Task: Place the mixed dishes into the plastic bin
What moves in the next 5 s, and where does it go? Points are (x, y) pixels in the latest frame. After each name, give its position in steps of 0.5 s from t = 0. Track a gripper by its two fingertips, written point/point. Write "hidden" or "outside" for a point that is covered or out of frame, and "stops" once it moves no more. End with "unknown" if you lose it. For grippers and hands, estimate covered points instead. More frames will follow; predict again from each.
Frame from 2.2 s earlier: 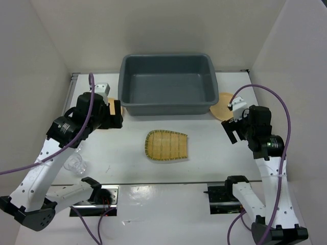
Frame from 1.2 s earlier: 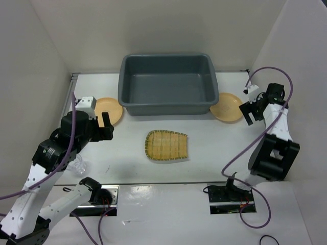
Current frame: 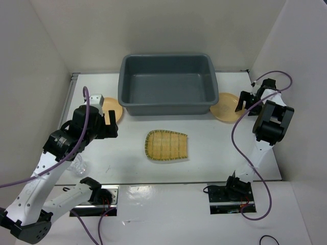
tan round plate: (227, 107) (230, 109) (243, 82) (223, 68) (179, 81) (169, 92) (173, 93) stops
robot's left gripper: (97, 127)/(117, 127) (97, 127)/(117, 127) (97, 128)/(117, 127) (97, 128)/(117, 127) (96, 128)/(116, 127) (95, 128)/(115, 126) (82, 113)/(102, 107) (71, 117)/(83, 105) (78, 118)/(89, 108) (79, 125)/(91, 115) (86, 121)/(92, 118)
robot's right gripper: (236, 111)/(248, 115) (242, 114)/(242, 114) (262, 96)/(262, 96) (220, 57)/(220, 57) (193, 76)/(193, 76) (184, 87)/(184, 87) (188, 82)/(201, 78) (225, 104)/(243, 101) (233, 123)/(251, 121) (237, 125)/(255, 124) (238, 124)/(257, 124)

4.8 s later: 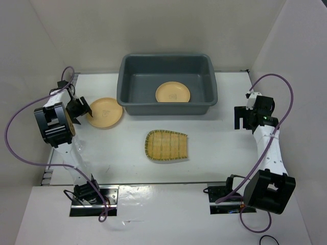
tan round plate: (105, 112) (106, 110) (87, 63) (156, 63) (177, 87) (173, 92) stops
woven bamboo tray: (166, 145) (166, 145) (166, 145) (166, 145) (166, 145) (166, 145) (166, 145) (166, 145) (167, 146) (178, 153) (190, 121)
robot's left gripper: (81, 124)/(92, 117) (89, 115)/(89, 115) (69, 70)/(69, 70) (143, 69)/(143, 69) (159, 93)/(159, 93) (149, 97)/(162, 92) (134, 59)/(152, 55) (131, 135)/(149, 135) (138, 153)/(154, 153) (161, 150)/(161, 150) (167, 139)/(167, 139)
robot's right gripper: (238, 125)/(257, 124) (238, 124)/(257, 124) (237, 124)/(256, 124) (232, 126)/(250, 123) (229, 125)/(247, 122) (228, 125)/(245, 122) (227, 126)/(244, 123) (225, 123)/(244, 119) (224, 134)/(242, 127) (225, 131)/(243, 123) (231, 128)/(251, 122)

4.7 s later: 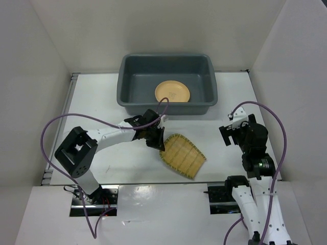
woven bamboo tray: (182, 156) (195, 99) (190, 80) (177, 85) (173, 87) (174, 91) stops
clear plastic cup: hidden (73, 142) (73, 142) (73, 142) (73, 142) (73, 142) (73, 142) (73, 142) (72, 141) (77, 90) (106, 80)
robot's left gripper: (164, 150)/(164, 150) (174, 105)/(174, 105) (166, 67)/(166, 67) (160, 81)/(160, 81) (157, 87)/(157, 87) (147, 89)/(157, 81) (69, 93)/(85, 81) (67, 137)/(82, 126) (78, 138)/(80, 136) (66, 81)/(66, 81) (144, 77)/(144, 77)
robot's right gripper: (226, 131)/(245, 123) (233, 127)/(254, 122) (230, 126)/(250, 121) (228, 125)/(248, 120) (228, 125)/(248, 120) (228, 125)/(248, 120) (226, 125)/(246, 120) (224, 126)/(244, 120) stops

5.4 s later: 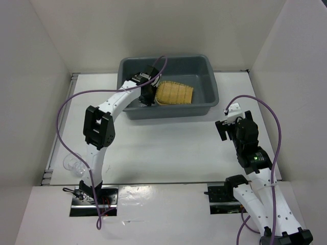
clear plastic cup: (75, 163) (75, 163) (75, 163) (75, 163) (75, 163) (75, 163) (71, 149) (77, 98) (116, 76) (139, 87) (134, 92)
robot's left gripper: (150, 106)/(150, 106) (146, 107)/(152, 109) (121, 71)/(141, 68) (81, 134)/(93, 118) (79, 159)/(86, 142) (74, 162)/(79, 145) (76, 153)/(76, 153) (58, 75)/(58, 75) (133, 66)/(133, 66) (143, 85)/(143, 85) (135, 88)/(145, 87)

